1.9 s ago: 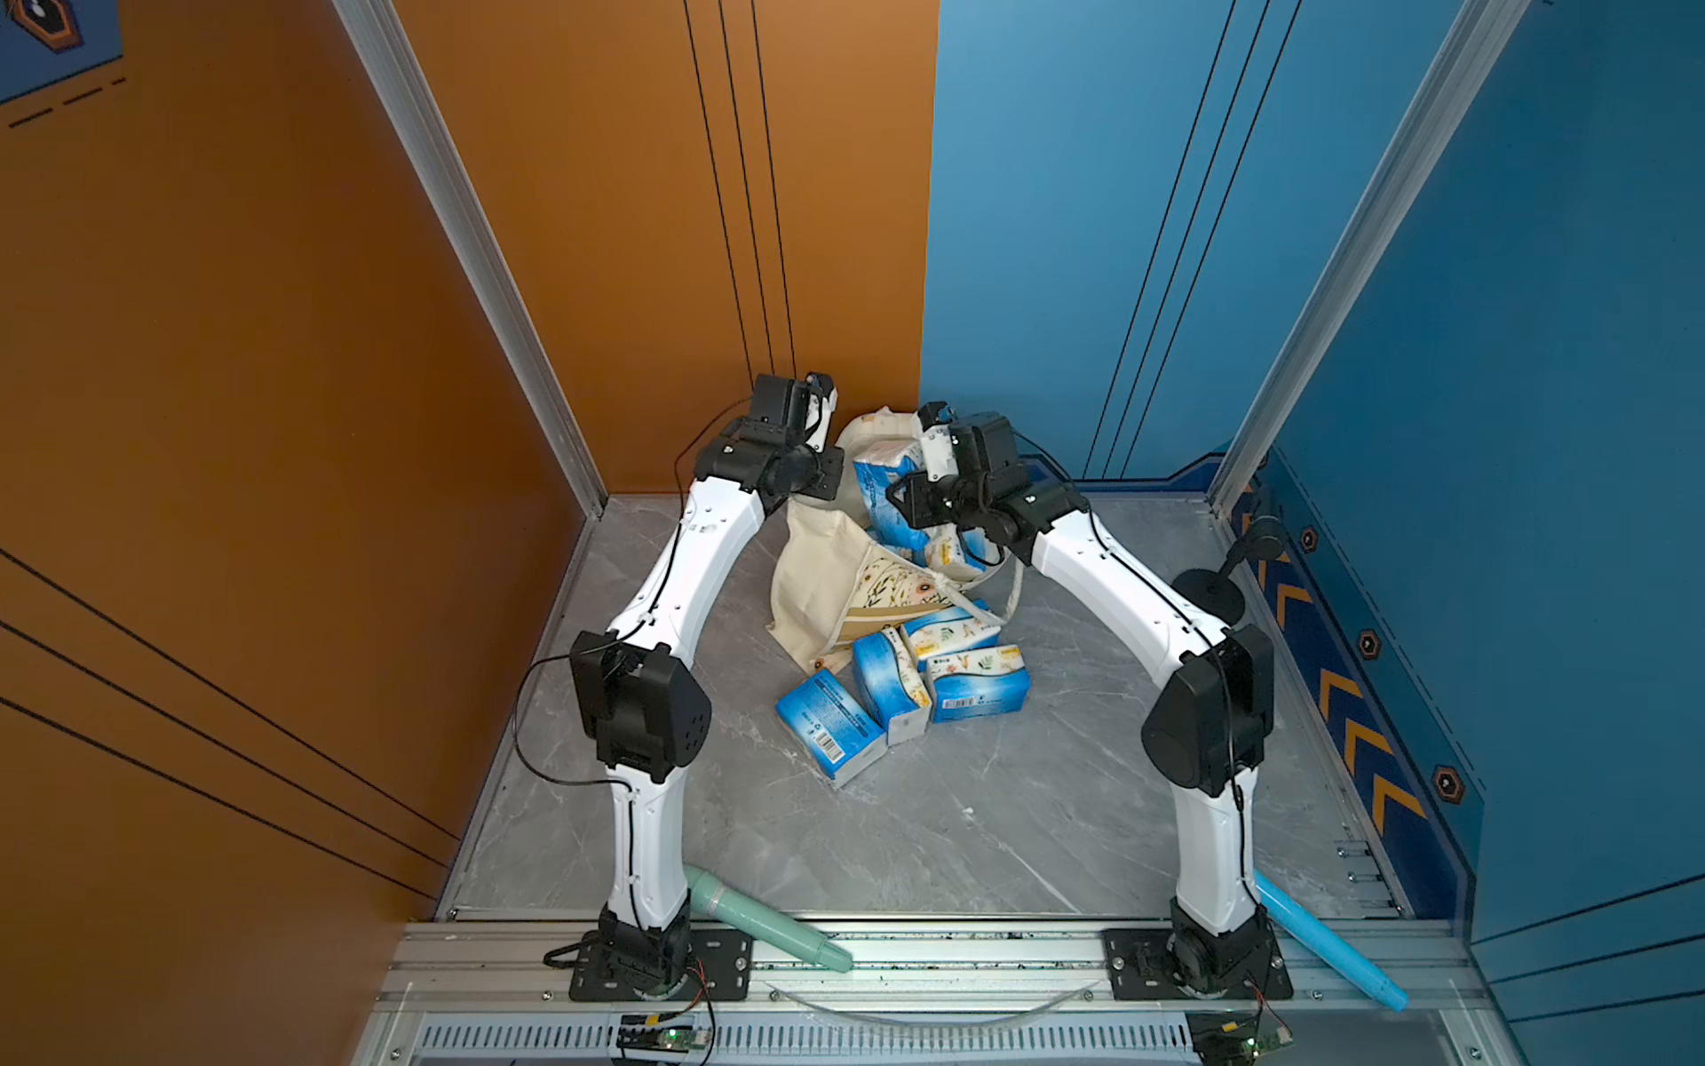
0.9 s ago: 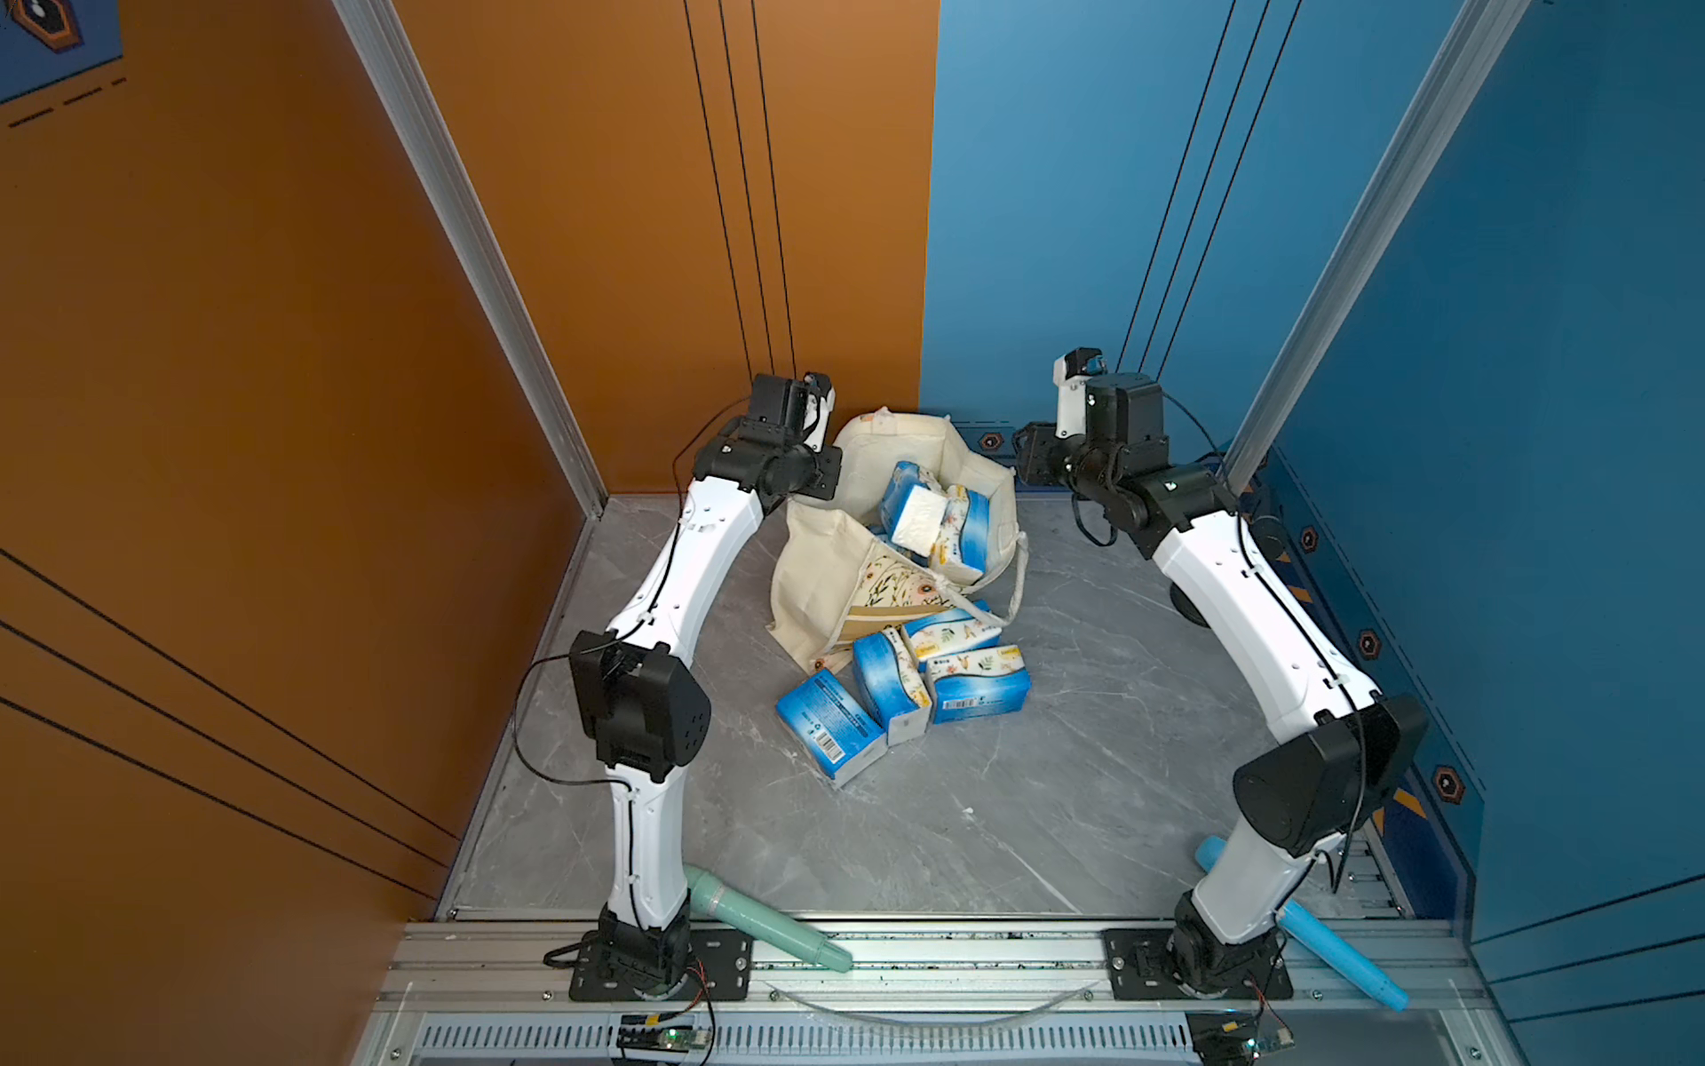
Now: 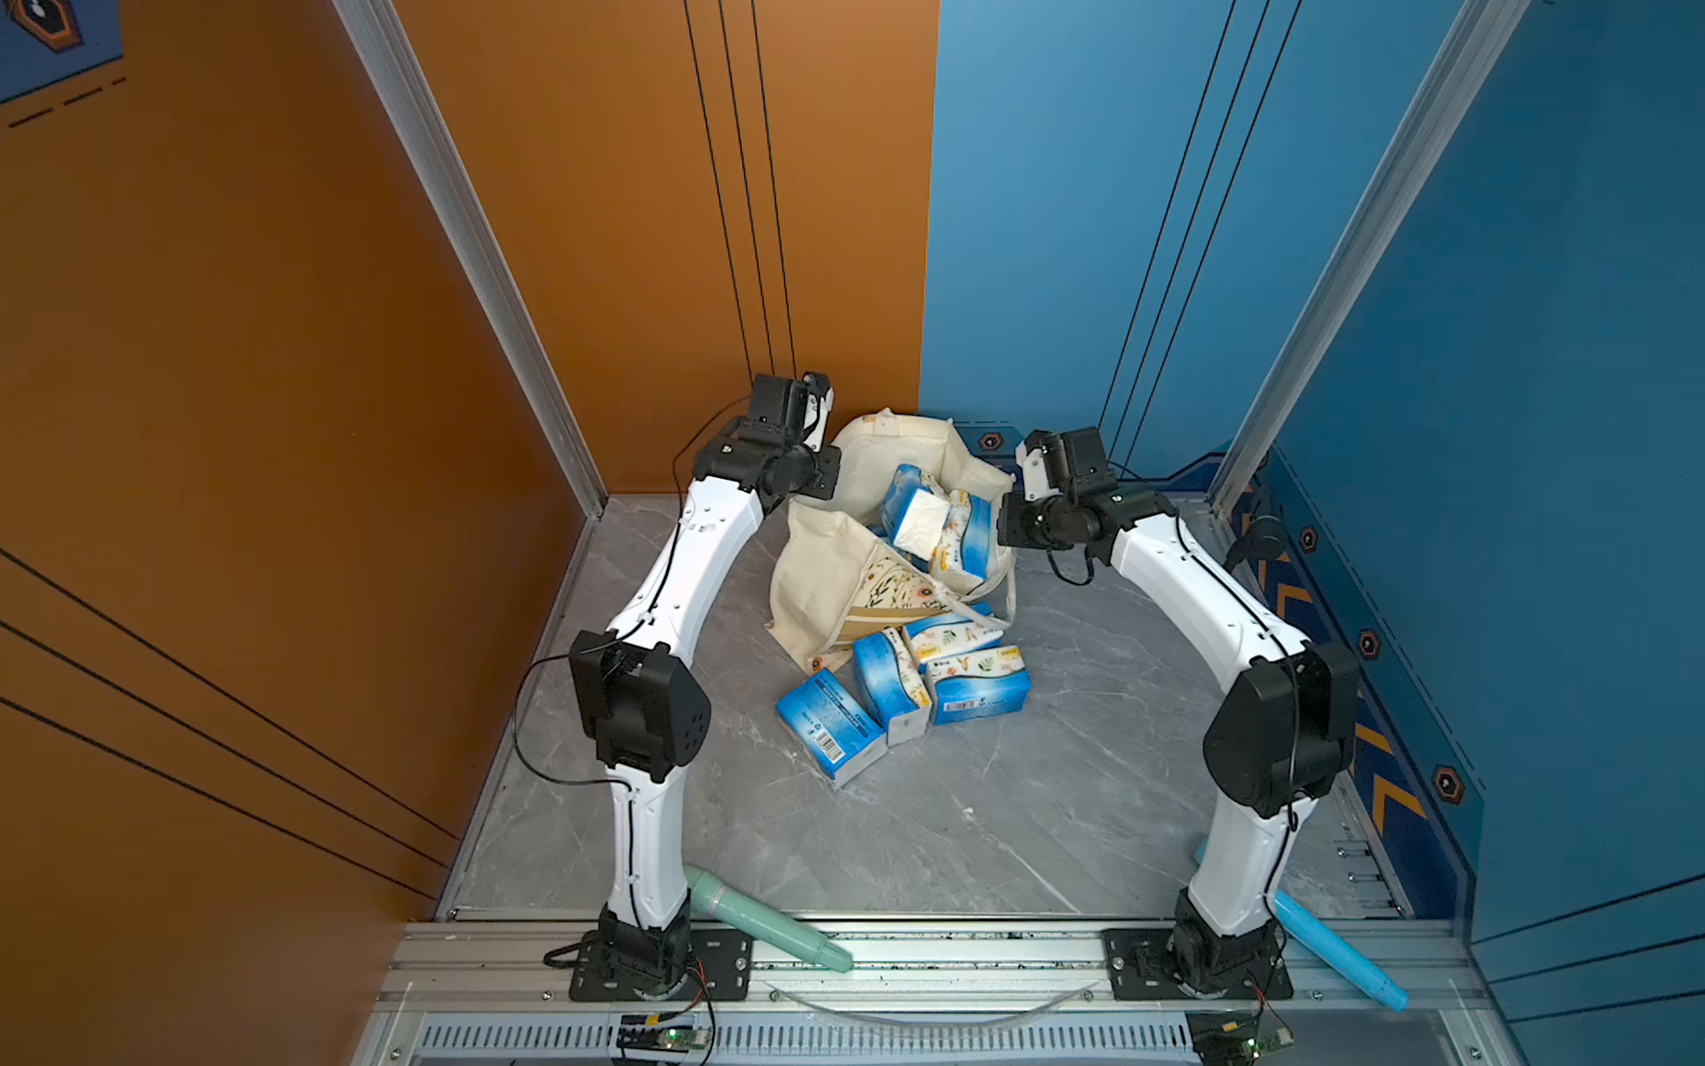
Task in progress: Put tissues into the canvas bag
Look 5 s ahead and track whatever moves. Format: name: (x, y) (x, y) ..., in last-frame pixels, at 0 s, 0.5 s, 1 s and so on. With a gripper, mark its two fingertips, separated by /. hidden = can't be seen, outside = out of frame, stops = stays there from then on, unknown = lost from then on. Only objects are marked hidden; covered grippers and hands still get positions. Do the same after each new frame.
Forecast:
cream canvas bag: (890, 538) (903, 508) (905, 499) (888, 521) stops
blue tissue pack: (914, 512) (894, 482) (879, 473) (872, 496) (877, 501) (886, 505) stops
blue tissue pack: (964, 536) (944, 499) (932, 495) (932, 540) (943, 551) (920, 571) stops
robot's left gripper: (820, 465)/(824, 466) (823, 455)/(826, 456) (800, 399)/(804, 400) (807, 436)/(810, 437) (815, 439)/(818, 440) (810, 406)/(827, 409) (787, 442)/(826, 450) (788, 505)/(825, 512) (804, 515)/(805, 515) (809, 517)/(810, 517) (820, 517)/(821, 517)
robot's right gripper: (998, 524)/(1003, 525) (966, 495)/(968, 495) (1009, 440)/(1011, 440) (968, 512)/(970, 512) (986, 531)/(988, 531) (945, 560)/(947, 560) (935, 560)/(936, 560) (934, 560)/(936, 560) (947, 557)/(957, 557) (959, 470)/(1003, 463) (933, 504)/(972, 492)

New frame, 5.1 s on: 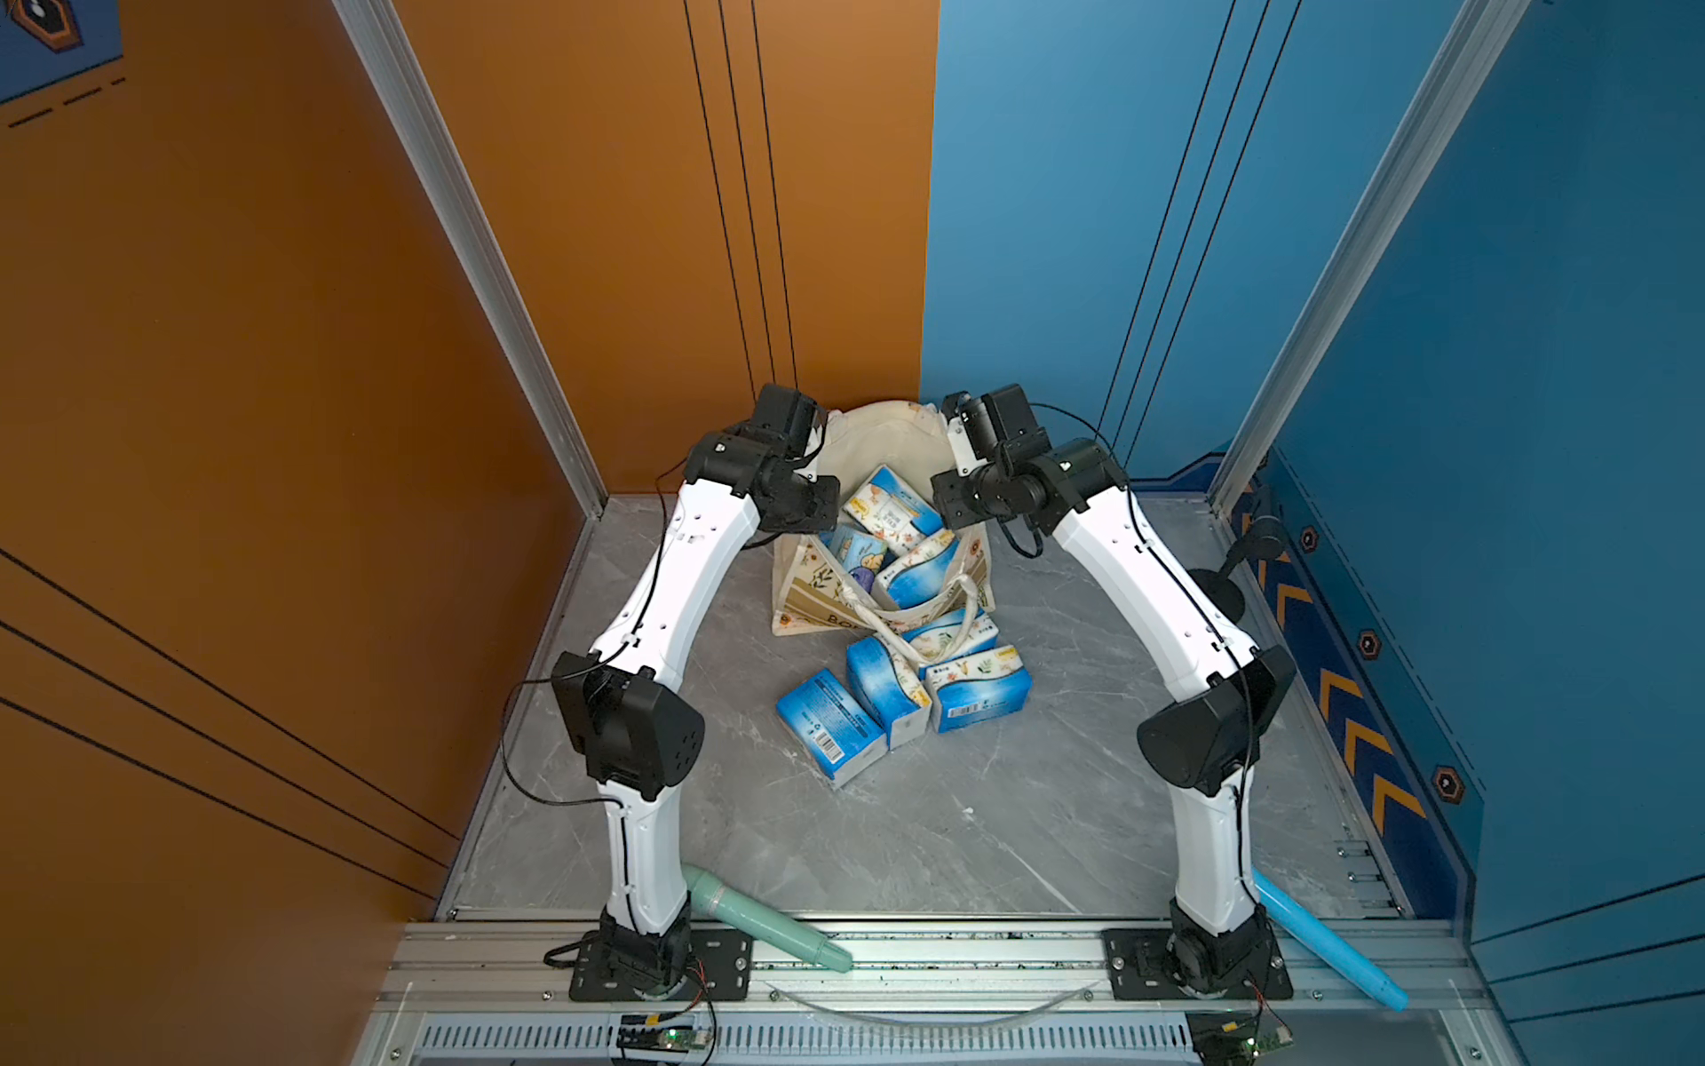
blue tissue pack: (831, 725) (831, 725) (831, 725) (831, 725) (831, 725) (831, 725) (831, 724) (833, 721) (838, 730) (834, 754) (831, 773)
robot's left gripper: (822, 518)/(823, 518) (786, 511)/(787, 511) (803, 509)/(803, 509) (817, 517)/(818, 517) (814, 521)/(815, 521) (810, 520)/(811, 520) (800, 522)/(801, 522) stops
robot's right gripper: (937, 500)/(974, 489) (986, 482)/(989, 482) (1030, 471)/(1032, 471) (1022, 495)/(1064, 491) (885, 690)/(927, 647) (800, 773)/(847, 713) (800, 772)/(846, 713) (800, 774)/(838, 718) (822, 743)/(838, 725) (827, 699)/(837, 692) (800, 798)/(836, 753)

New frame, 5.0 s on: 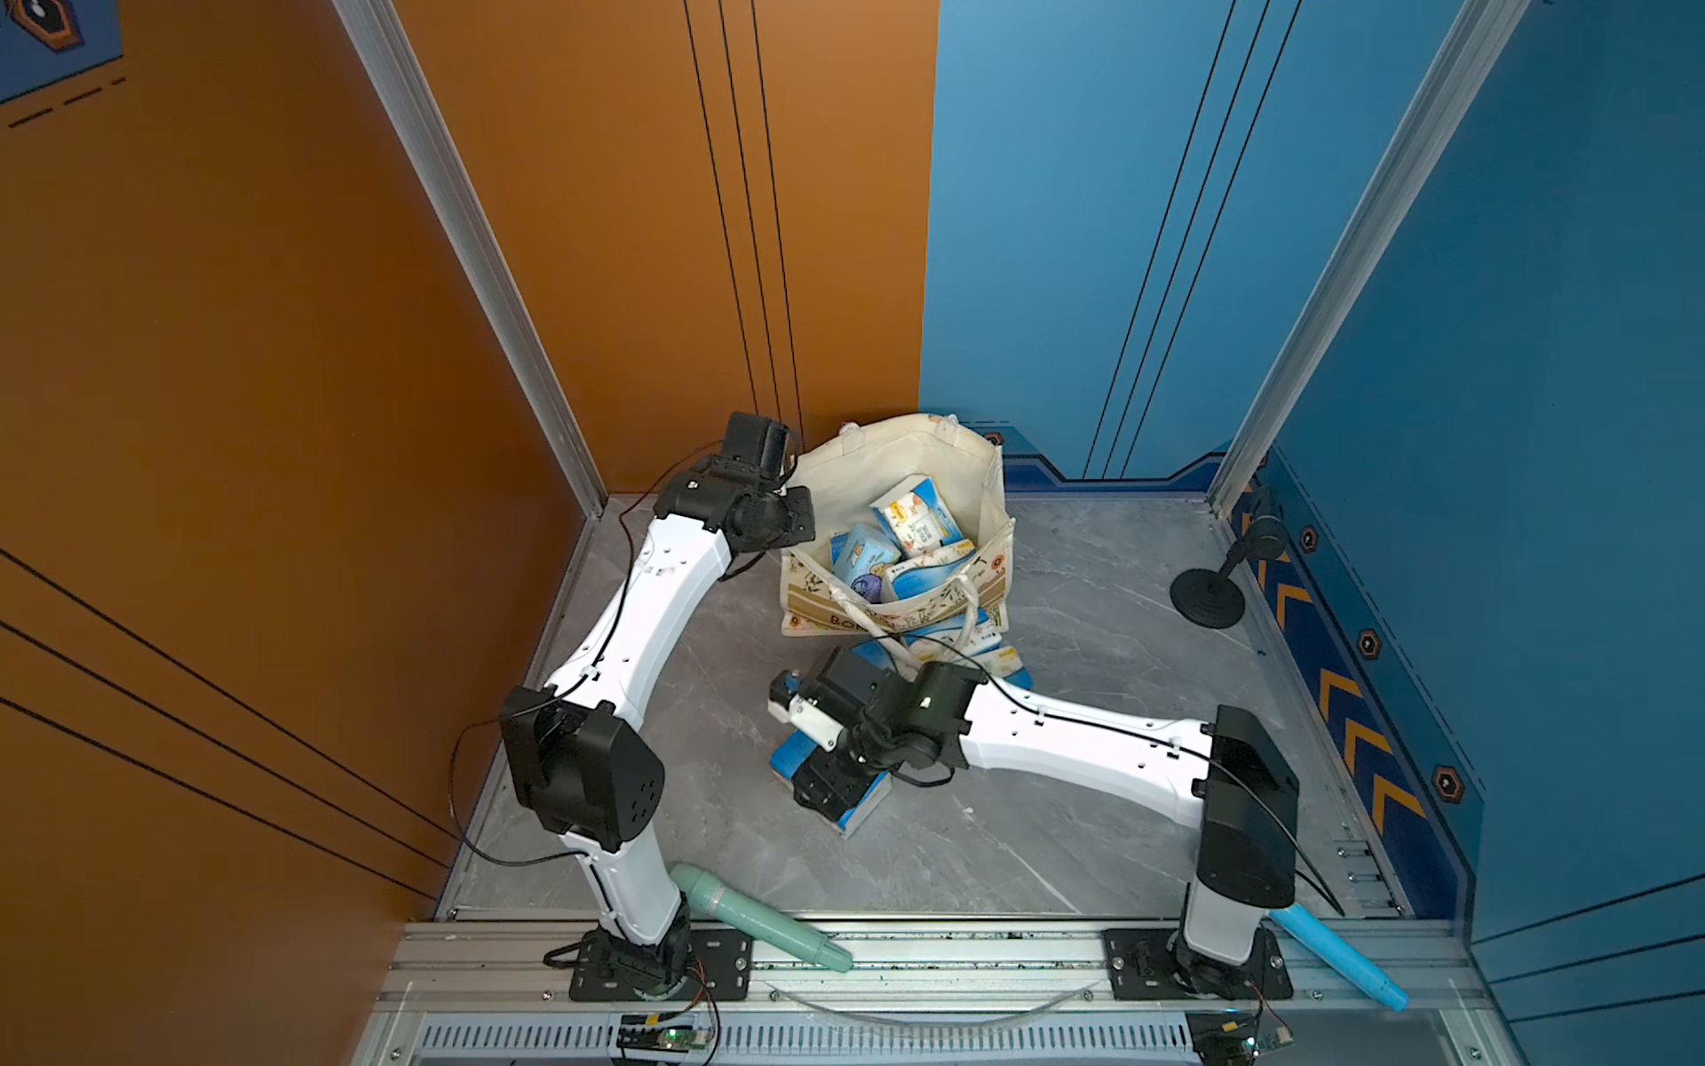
blue tissue pack: (831, 773) (836, 765) hidden (836, 741) (836, 741) (837, 740) (839, 738) (839, 739) (837, 743) (839, 676) (901, 505)
robot's right gripper: (800, 798)/(836, 753) (805, 853)/(837, 779) (809, 810)/(846, 748) (809, 780)/(850, 733) (814, 783)/(855, 727) (818, 768)/(859, 712) (823, 751)/(865, 698) (817, 756)/(860, 704) (825, 771)/(861, 723) (830, 705)/(866, 662) (888, 529)/(935, 501)

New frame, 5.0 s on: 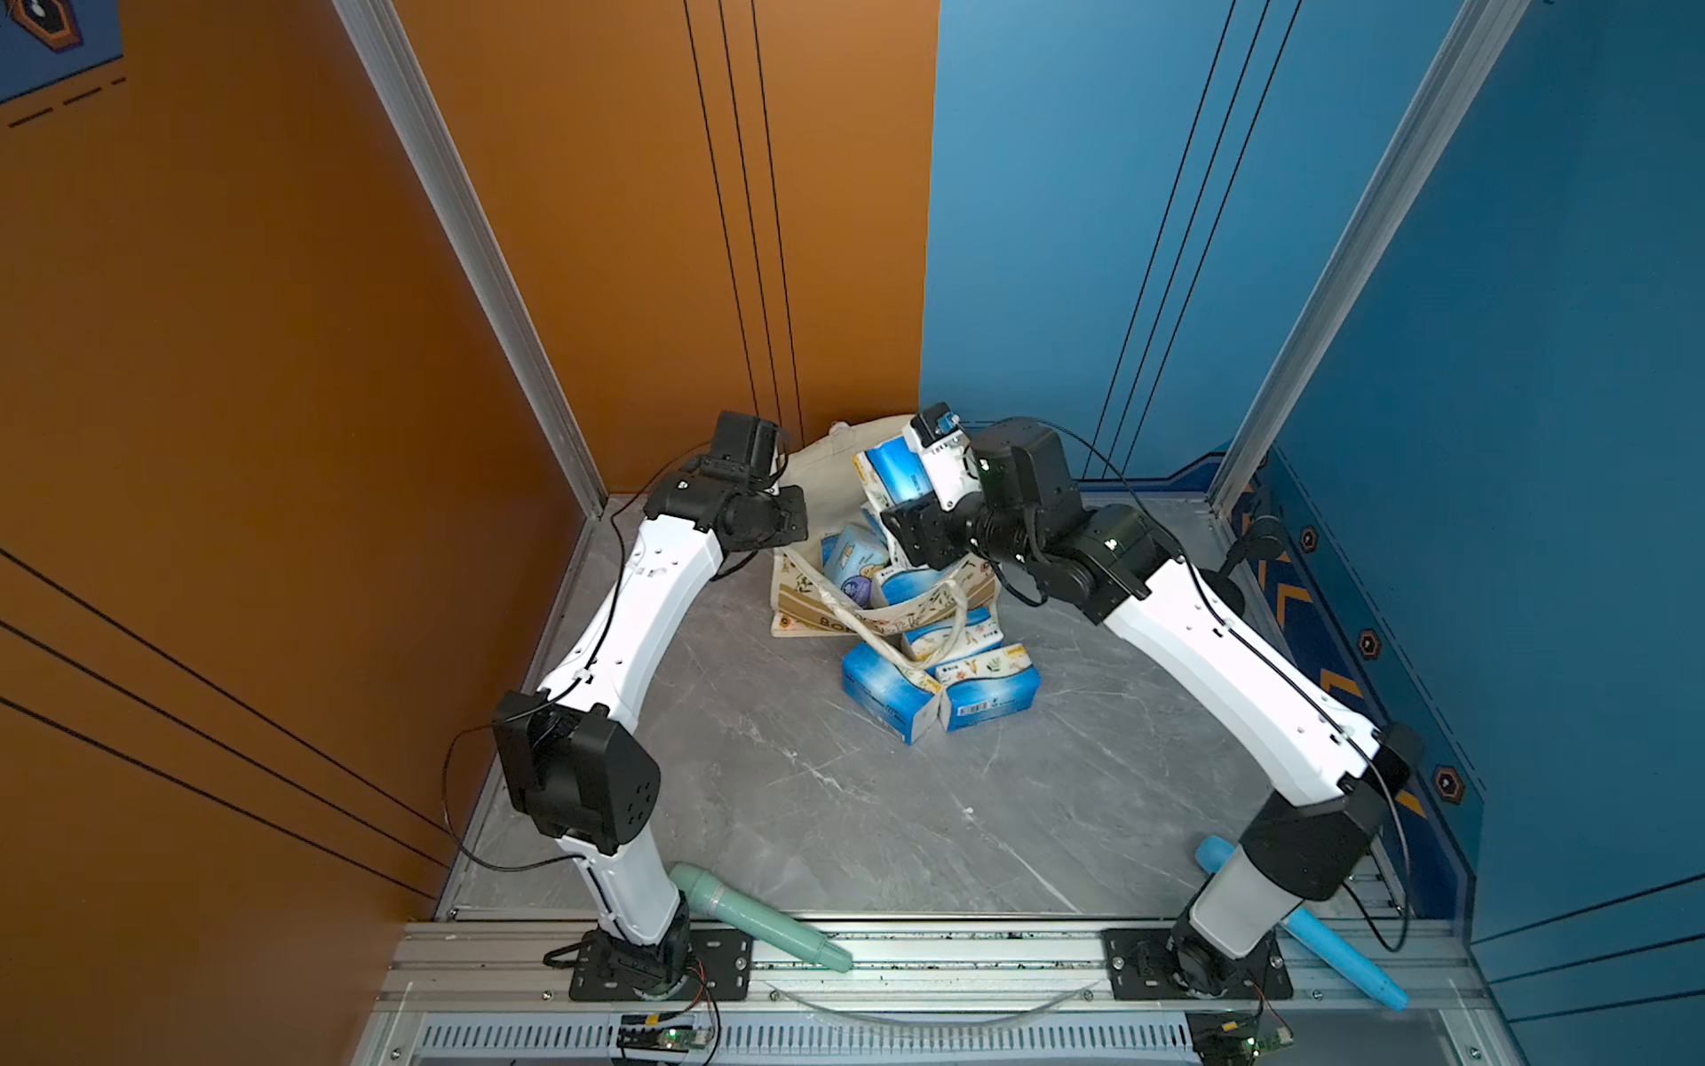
blue tissue pack: (906, 493) (848, 497) (834, 534) stops
blue tissue pack: (887, 693) (887, 693) (887, 693) (887, 693) (887, 693) (887, 693) (887, 693) (887, 693) (882, 697) (879, 716) (923, 644)
robot's right gripper: (883, 518)/(930, 491) (831, 537)/(873, 515) (814, 537)/(871, 512) (885, 505)/(943, 479) (912, 723)/(949, 666) (893, 746)/(927, 698) (895, 721)/(931, 676) (894, 727)/(931, 681) (891, 725)/(918, 691) (900, 741)/(918, 715) (947, 690)/(963, 665)

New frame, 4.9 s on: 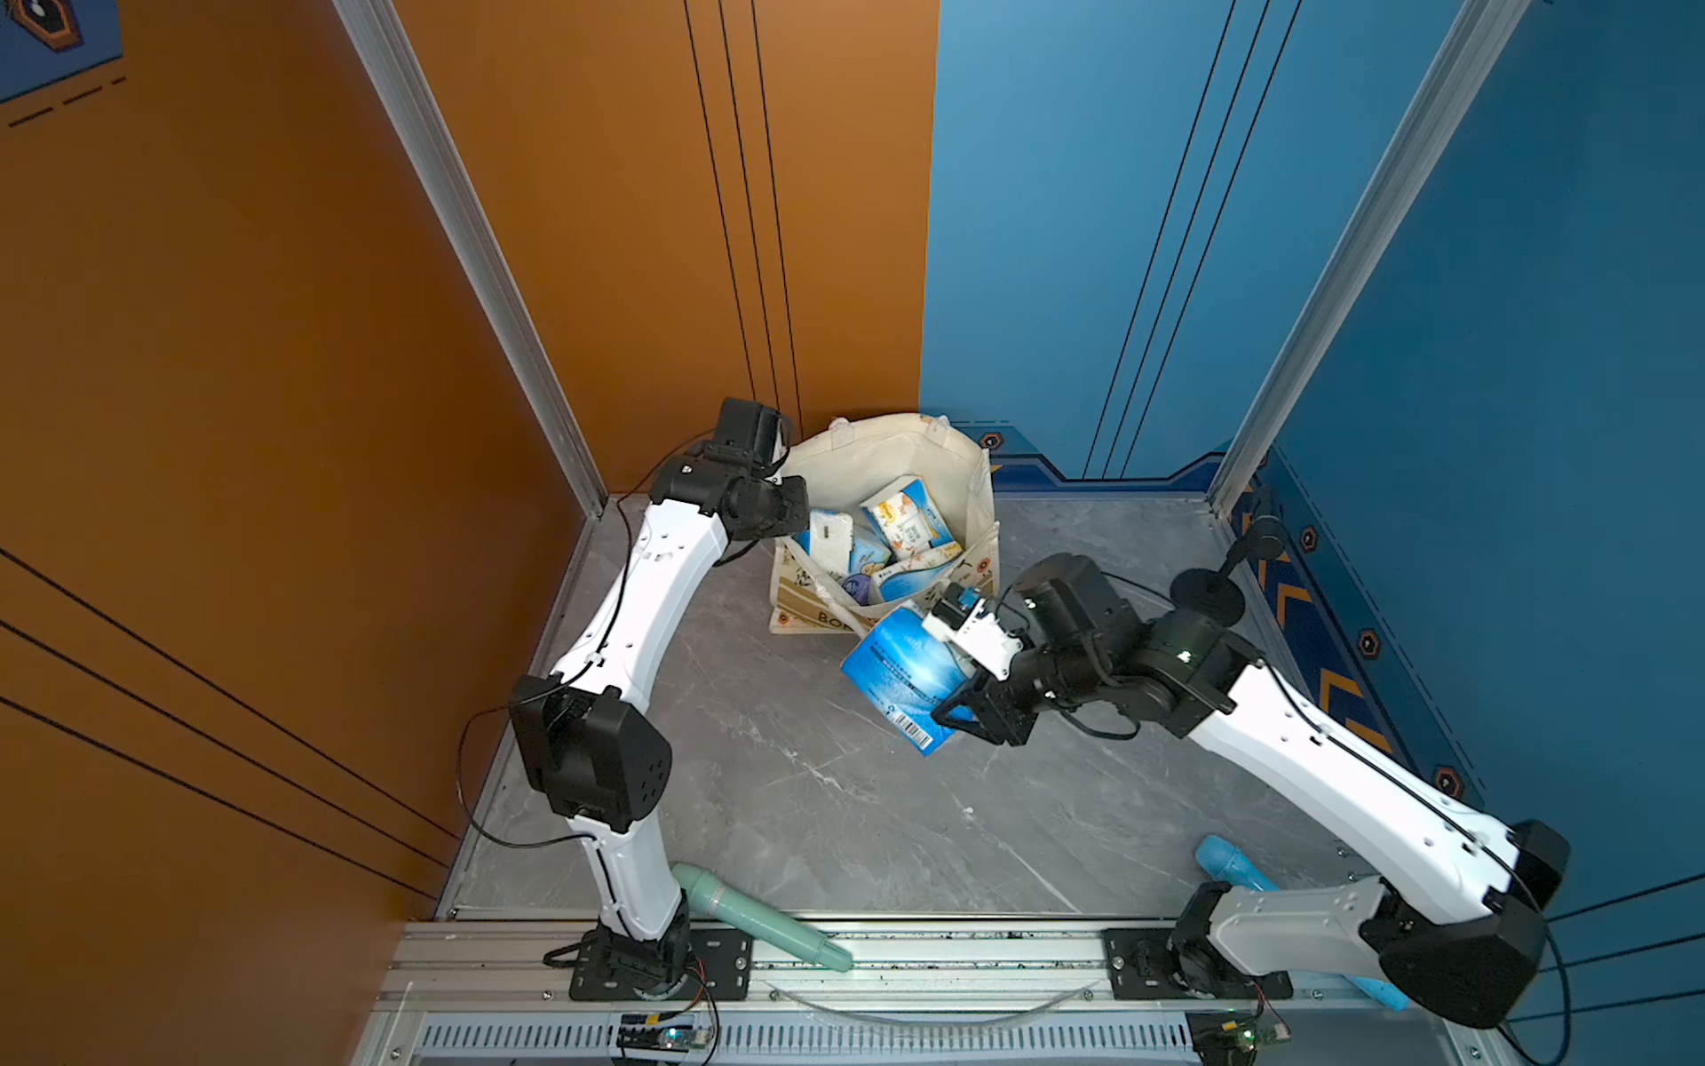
blue tissue pack: (908, 677) (937, 576) (936, 530) (942, 502) (951, 512) stops
blue tissue pack: hidden (988, 688) (988, 688) (988, 688) (988, 688) (988, 688) (988, 688) (988, 688) (962, 701) (926, 714) (916, 717)
robot's right gripper: (936, 716)/(952, 690) (930, 511)/(952, 494) (890, 528)/(914, 518) (954, 529)/(980, 515) (950, 542)/(991, 517) (934, 509)/(1000, 485) (1067, 552)/(1092, 555) (1060, 663)/(1084, 669) (1018, 692)/(1042, 694) (954, 762)/(980, 755) (934, 762)/(985, 727)

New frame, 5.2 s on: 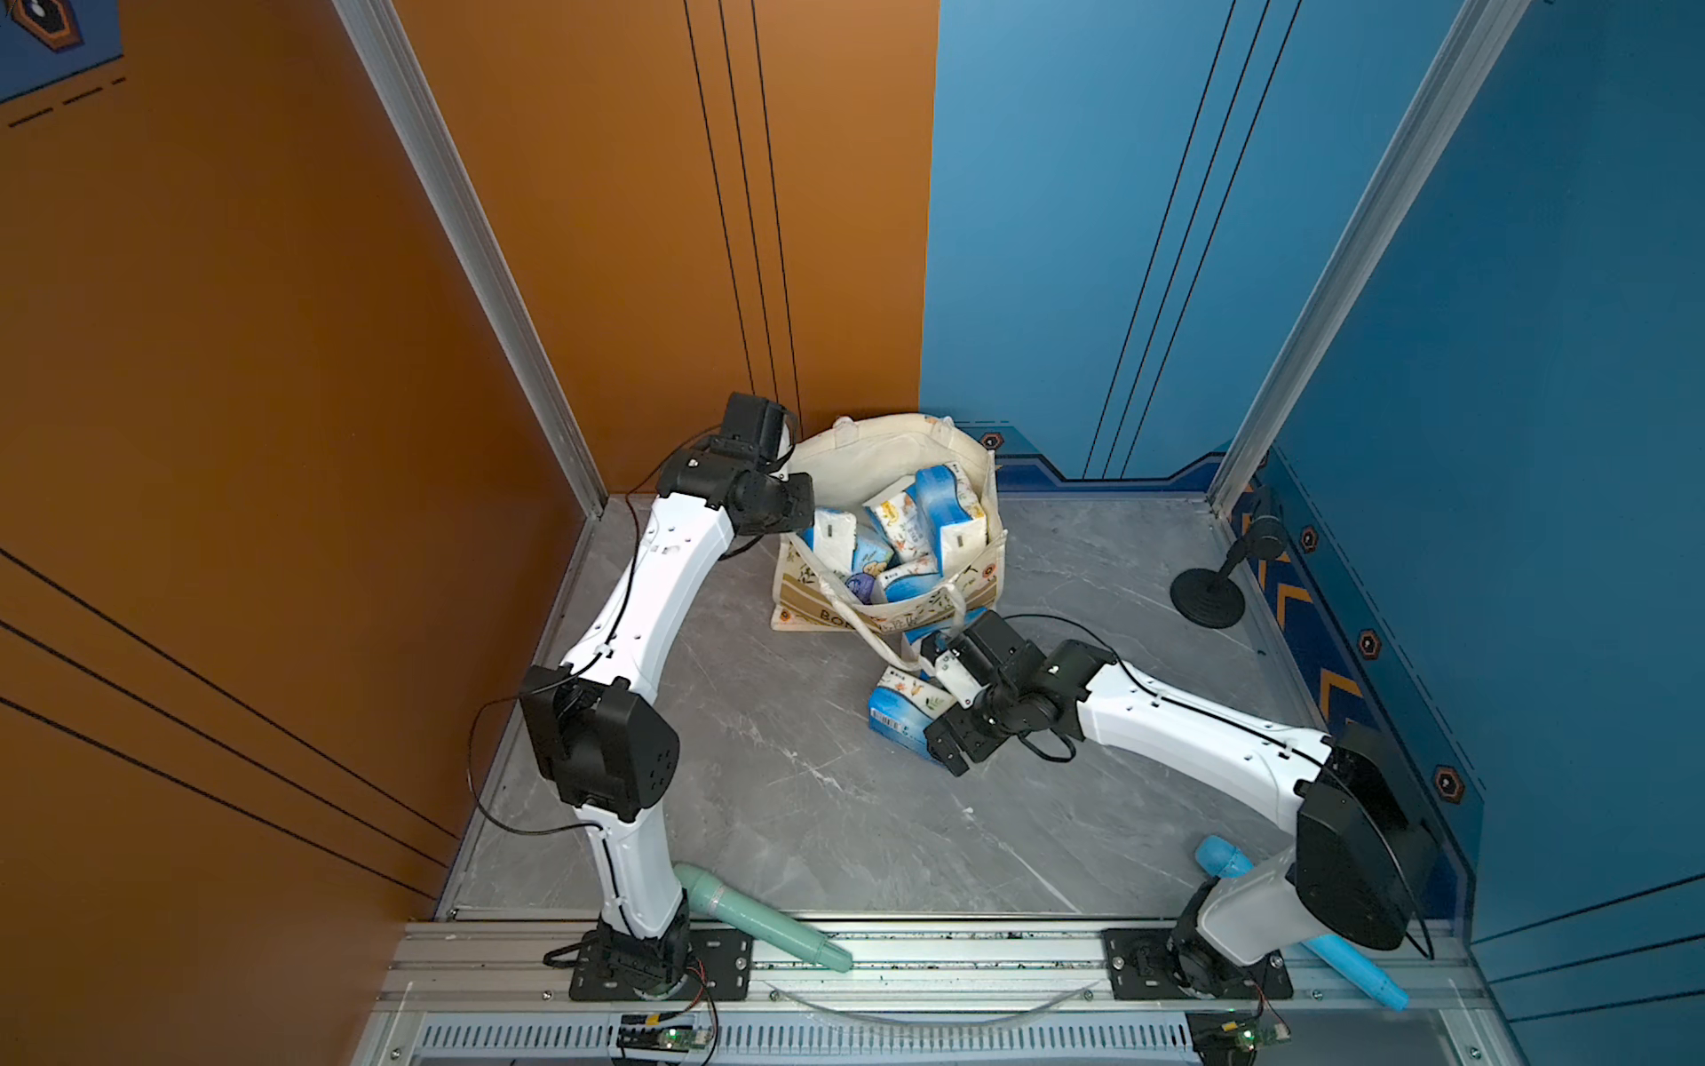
blue tissue pack: (916, 717) (915, 718) (917, 723) (907, 683) (870, 573) (844, 497) (863, 516) stops
robot's right gripper: (932, 752)/(981, 710) (916, 746)/(962, 701) (916, 753)/(944, 722) (942, 736)/(964, 710) (936, 576)/(962, 556) (833, 513)/(864, 503) (857, 544)/(888, 536) (858, 512)/(910, 505) (942, 515)/(985, 510) (1043, 599)/(1088, 604) (1004, 542)/(1036, 543)

